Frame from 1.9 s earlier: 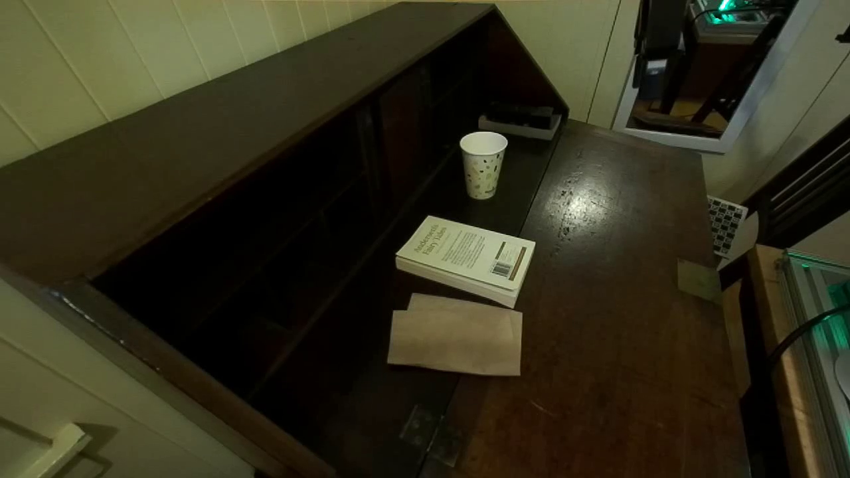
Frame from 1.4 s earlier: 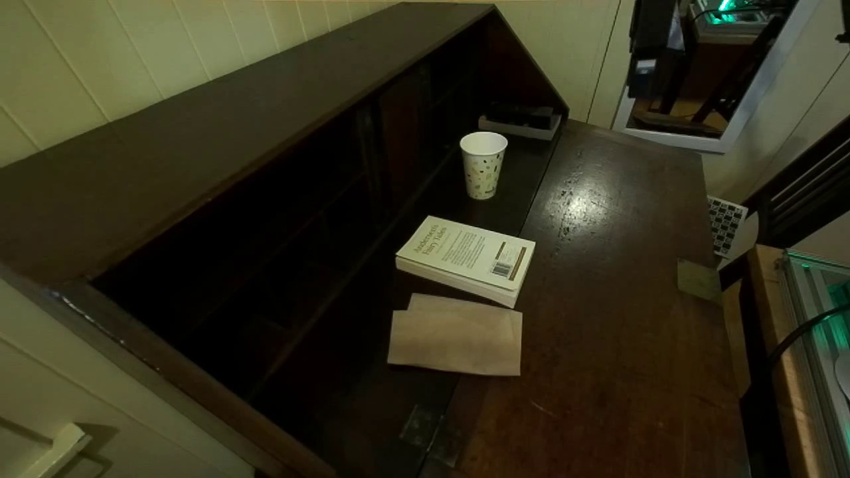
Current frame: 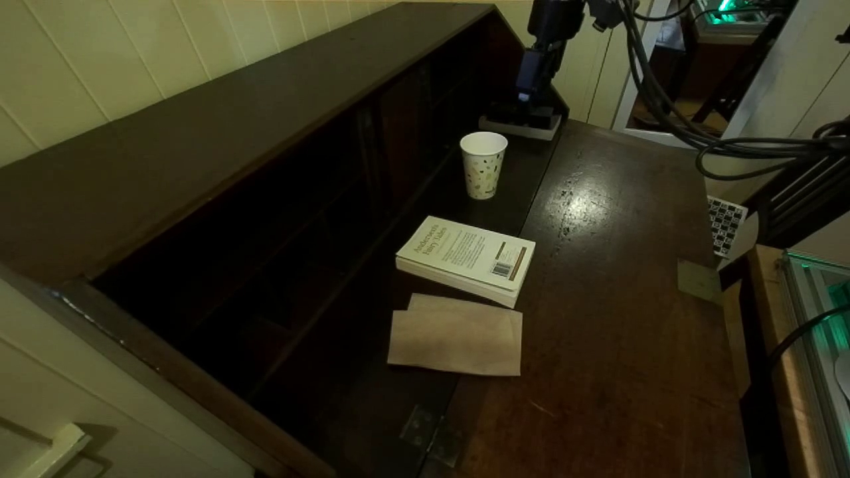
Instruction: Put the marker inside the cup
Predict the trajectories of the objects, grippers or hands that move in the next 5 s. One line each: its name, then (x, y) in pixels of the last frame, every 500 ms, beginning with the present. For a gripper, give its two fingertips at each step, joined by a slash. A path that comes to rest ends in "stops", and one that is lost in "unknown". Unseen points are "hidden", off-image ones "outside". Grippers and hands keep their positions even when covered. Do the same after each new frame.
gripper: (539, 97)/(522, 111) (535, 94)/(517, 109) (522, 92)/(500, 108) (505, 98)/(482, 113) (492, 109)/(471, 123) (477, 119)/(459, 132) (466, 123)/(447, 136) (459, 127)/(440, 140) (456, 129)/(437, 142) (449, 135)/(436, 144) (443, 141)/(441, 143)

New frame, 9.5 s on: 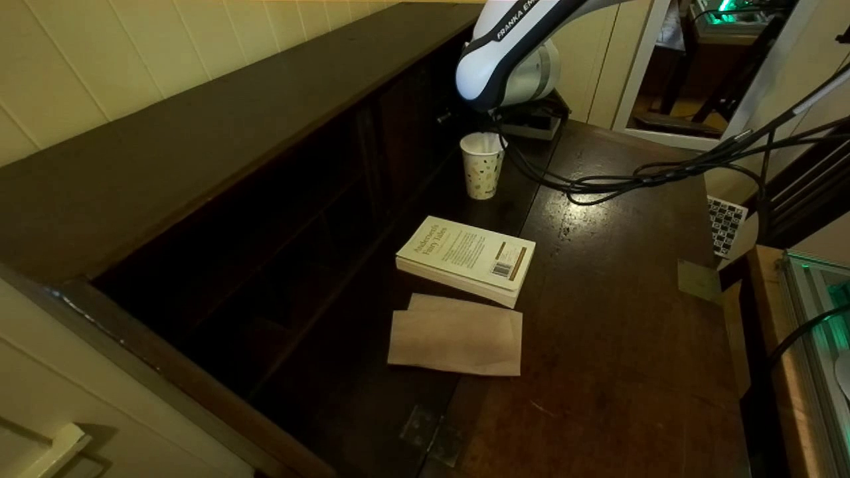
grey marker with black cap: hidden hidden hidden hidden hidden hidden hidden (453, 147) (462, 140) (472, 133) (483, 124)
gripper: (452, 135)/(435, 144) (450, 136)/(433, 143) (447, 136)/(432, 143) (440, 139)/(435, 141) (442, 139)/(437, 142) (445, 140)/(440, 143) (452, 147)/(446, 150) (459, 145)/(454, 148) (474, 135)/(469, 139) (487, 128)/(482, 131) (502, 119)/(497, 122)

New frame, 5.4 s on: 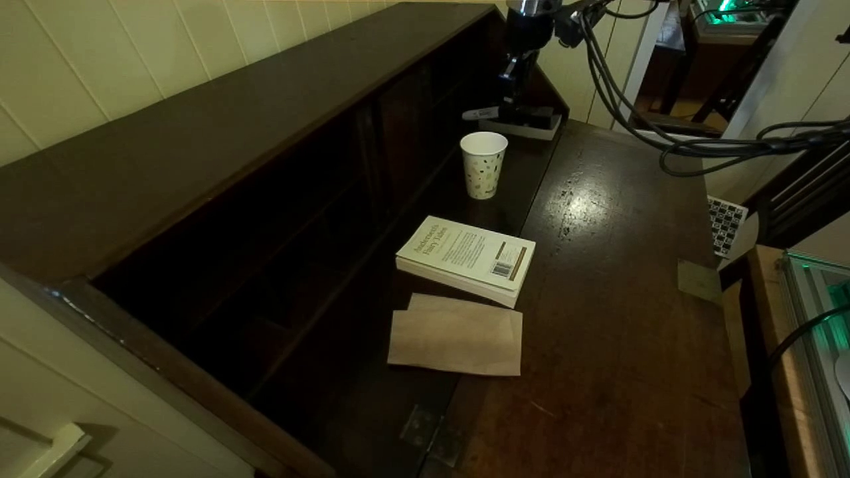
grey marker with black cap: (491, 113) (498, 103) (491, 104) (485, 105) (488, 101) (490, 104) (491, 107) (493, 111) (498, 118) (498, 124) (491, 137)
gripper: (511, 105)/(507, 110) (518, 90)/(517, 96) (515, 83)/(517, 89) (502, 86)/(505, 93) (505, 81)/(509, 87) (505, 80)/(511, 86) (505, 84)/(512, 89) (501, 84)/(509, 89) (505, 92)/(513, 97) (503, 97)/(511, 101) (496, 109)/(505, 113)

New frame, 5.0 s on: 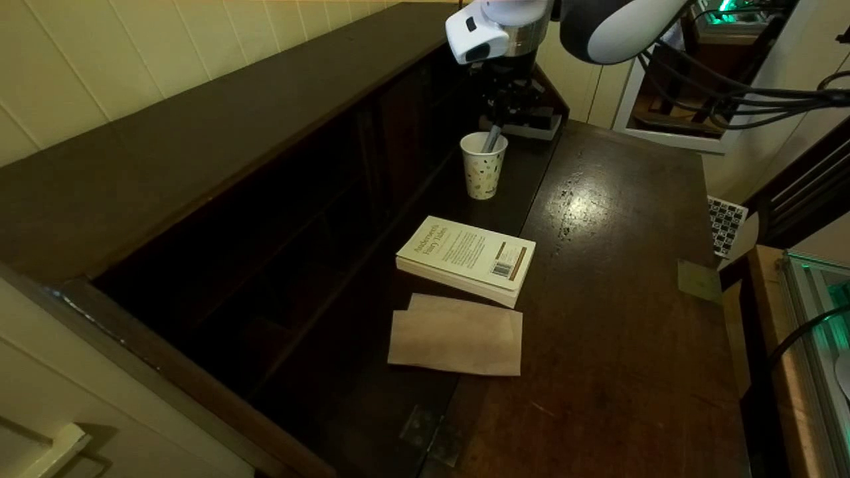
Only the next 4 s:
grey marker with black cap: (491, 137) (484, 145) (484, 149) stops
gripper: (496, 109)/(505, 113) (487, 115)/(496, 119) (481, 120)/(490, 124) (478, 122)/(492, 128) (465, 114)/(501, 131) (460, 110)/(499, 130) (462, 102)/(492, 131) (478, 75)/(492, 108) (501, 63)/(499, 93)

